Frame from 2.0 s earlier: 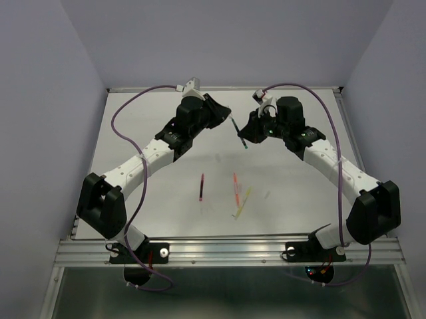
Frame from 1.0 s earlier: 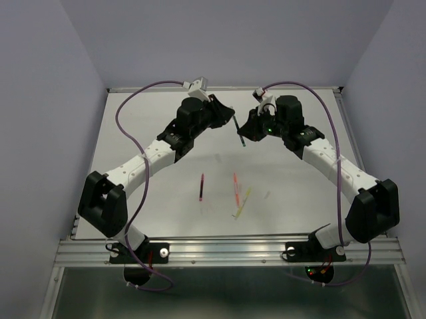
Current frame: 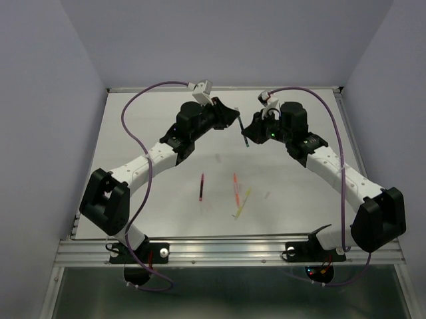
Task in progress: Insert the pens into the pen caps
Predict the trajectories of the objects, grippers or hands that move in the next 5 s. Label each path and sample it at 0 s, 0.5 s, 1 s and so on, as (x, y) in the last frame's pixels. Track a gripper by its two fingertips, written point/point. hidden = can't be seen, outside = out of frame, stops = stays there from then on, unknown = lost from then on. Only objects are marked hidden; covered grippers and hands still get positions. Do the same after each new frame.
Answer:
green pen with clear cap: (242, 127) (244, 124) (244, 122) (254, 118) (278, 114) (292, 116) (293, 130) (300, 132) stops
robot's left gripper: (237, 114)/(239, 113) (238, 112)/(241, 112) (239, 111)/(241, 111) (240, 125)/(252, 126) (227, 123)/(245, 124) (204, 133)/(225, 130) (202, 141)/(222, 138) (203, 145)/(223, 142) (220, 157)/(240, 161) (242, 186)/(260, 195) (244, 192)/(258, 199)
robot's right gripper: (242, 130)/(243, 129) (243, 127)/(244, 126) (244, 125)/(245, 124) (248, 104)/(249, 103) (264, 89)/(265, 88) (290, 130)/(292, 130) (292, 133)/(294, 134) (294, 134)/(303, 135) (286, 121)/(306, 126) (292, 131)/(312, 140) (293, 131)/(313, 140)

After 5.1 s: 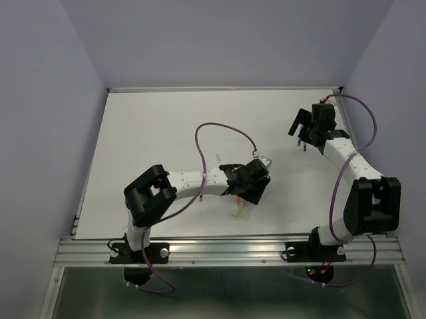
yellow pen: (244, 203) (244, 203) (244, 203) (244, 195) (234, 180) (216, 171) (218, 171) (220, 171) (220, 172) (221, 173) (227, 176)
robot's left gripper: (244, 193)/(257, 200) (243, 195)/(252, 200) (244, 200)/(248, 203) (246, 201)/(247, 201) (236, 168)/(237, 168) (215, 167)/(217, 167) (217, 168)/(219, 168) (219, 168)/(221, 169) (220, 169)/(222, 170) (220, 169)/(221, 170) (228, 169)/(229, 169)
robot's right gripper: (293, 131)/(314, 140) (293, 131)/(314, 140) (294, 131)/(314, 140) (294, 131)/(315, 140) (279, 150)/(299, 158) (259, 184)/(280, 190) (261, 195)/(276, 200) (267, 196)/(273, 198) (268, 194)/(272, 195) (260, 191)/(261, 190) (245, 148)/(246, 147)

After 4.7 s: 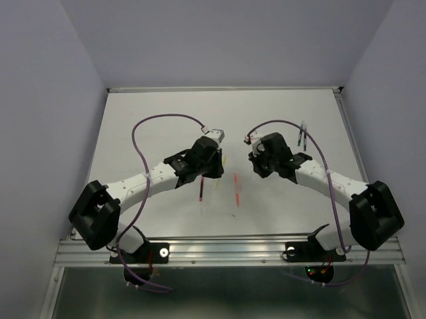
yellow pen: (221, 173) (230, 178) (228, 187) (229, 187) (228, 191) (229, 191) (229, 192) (230, 192) (230, 191) (231, 191) (233, 188)
robot's left gripper: (221, 170)/(223, 171) (232, 175)/(233, 176) (230, 183)/(231, 184) (232, 184)/(233, 184) (233, 188)/(234, 188) stops
robot's right gripper: (253, 171)/(254, 170) (243, 149)/(243, 147) (249, 159)/(248, 157) (250, 166)/(249, 165) (249, 167)/(249, 165) (250, 170)/(249, 168) (249, 170)/(248, 168) (249, 171)/(248, 170) (249, 172)/(248, 171) (247, 174)/(246, 173) (246, 176)/(245, 175)

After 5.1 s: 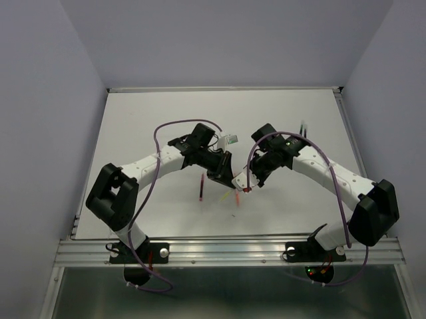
yellow pen: (233, 187) (232, 186) (232, 184) (231, 181) (228, 175) (230, 156) (239, 112) (266, 121) (283, 132) stops
clear pen cap: hidden hidden hidden hidden hidden hidden (240, 96) (268, 107) (285, 120) hidden hidden
robot's left gripper: (235, 186)/(236, 186) (235, 185)/(236, 185) (234, 180)/(235, 180) (234, 176)/(235, 176) (231, 173)/(232, 173) (228, 169)/(229, 169) (238, 111)/(240, 111) (269, 124)/(270, 124) (282, 131)/(283, 130) stops
robot's right gripper: (246, 176)/(245, 175) (243, 176)/(242, 175) (242, 174)/(241, 173) (240, 170)/(239, 168) (239, 178)/(227, 157) (247, 160)/(241, 137) (292, 108)/(317, 106) (311, 117)/(332, 131) (308, 118)/(327, 132) (286, 123)/(300, 131) (286, 124)/(290, 126)

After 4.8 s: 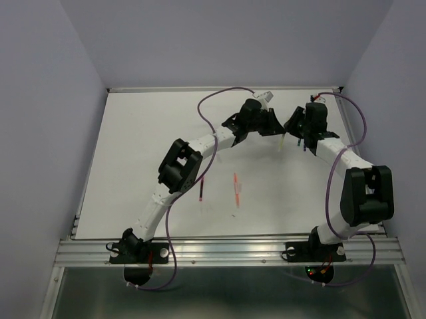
yellow pen: (284, 134) (287, 134) (290, 133) stops
robot's left gripper: (284, 131)/(285, 131) (284, 132)/(285, 132) (260, 128)/(276, 128) (214, 147)/(233, 145) (209, 150)/(229, 148) (209, 151)/(229, 148) (208, 157)/(227, 155) (216, 170)/(234, 171) (220, 182)/(236, 182) (222, 183)/(238, 183) (222, 185)/(234, 186)
robot's right gripper: (285, 124)/(292, 127) (286, 125)/(286, 125) (294, 115)/(294, 115) (296, 124)/(297, 124) (296, 127)/(302, 128) (294, 126)/(303, 127) (292, 117)/(309, 120) (294, 120)/(312, 125) (297, 123)/(318, 131) stops

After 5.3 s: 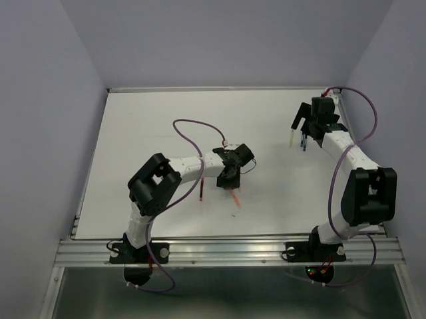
orange pen: (232, 192) (227, 193) (220, 190) (192, 152) (188, 154) (190, 155) (192, 156) (204, 167) (222, 190) (226, 193) (230, 194)
robot's left gripper: (225, 187)/(233, 187) (226, 188)/(228, 188) (219, 182)/(221, 182) (190, 146)/(192, 146) (186, 148)/(189, 148) (188, 148)/(190, 147) (189, 150)/(191, 150) (204, 161)/(206, 161) (226, 185)/(226, 185) (230, 187)/(230, 187) (235, 188)/(235, 188)
robot's right gripper: (298, 124)/(320, 132) (299, 124)/(320, 132) (289, 127)/(310, 133) (243, 163)/(264, 160) (232, 189)/(252, 183) (236, 188)/(244, 186) (239, 186)/(241, 186) (244, 162)/(244, 161) (238, 153)/(238, 152) (245, 169)/(244, 167) (243, 173)/(243, 172)

